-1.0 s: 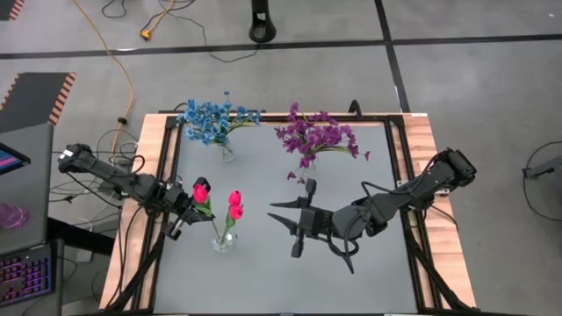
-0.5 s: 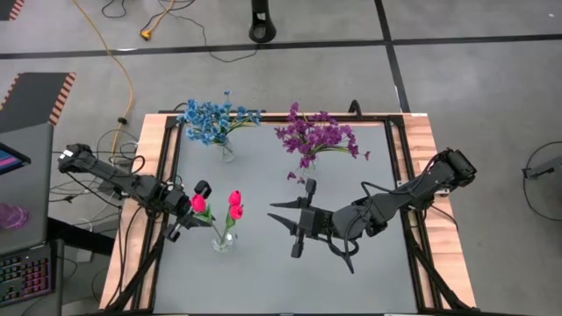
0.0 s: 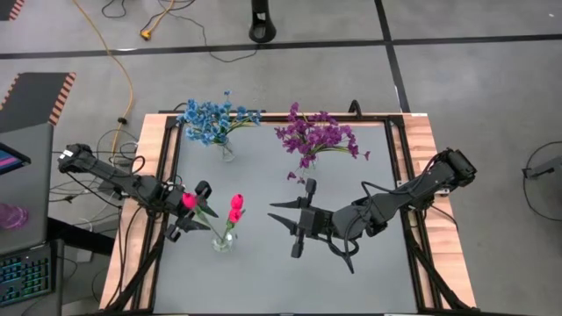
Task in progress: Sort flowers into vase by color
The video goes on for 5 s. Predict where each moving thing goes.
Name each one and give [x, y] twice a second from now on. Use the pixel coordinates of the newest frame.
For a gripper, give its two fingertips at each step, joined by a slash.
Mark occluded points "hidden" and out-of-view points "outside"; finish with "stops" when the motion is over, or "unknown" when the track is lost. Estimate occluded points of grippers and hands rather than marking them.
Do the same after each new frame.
robot's left gripper: [217, 218]/[211, 229] [219, 222]/[212, 232] [211, 219]/[205, 229] [206, 214]/[200, 224] [209, 196]/[206, 206] [215, 193]/[214, 203] [217, 179]/[218, 189] [217, 169]/[220, 179] stops
robot's right gripper: [269, 213]/[271, 204] [269, 213]/[271, 204] [269, 213]/[271, 204] [269, 213]/[271, 204] [278, 211]/[280, 202] [291, 214]/[291, 204] [298, 209]/[298, 200] [316, 206]/[317, 198] [333, 192]/[334, 185] [347, 178]/[348, 172] [351, 178]/[352, 172]

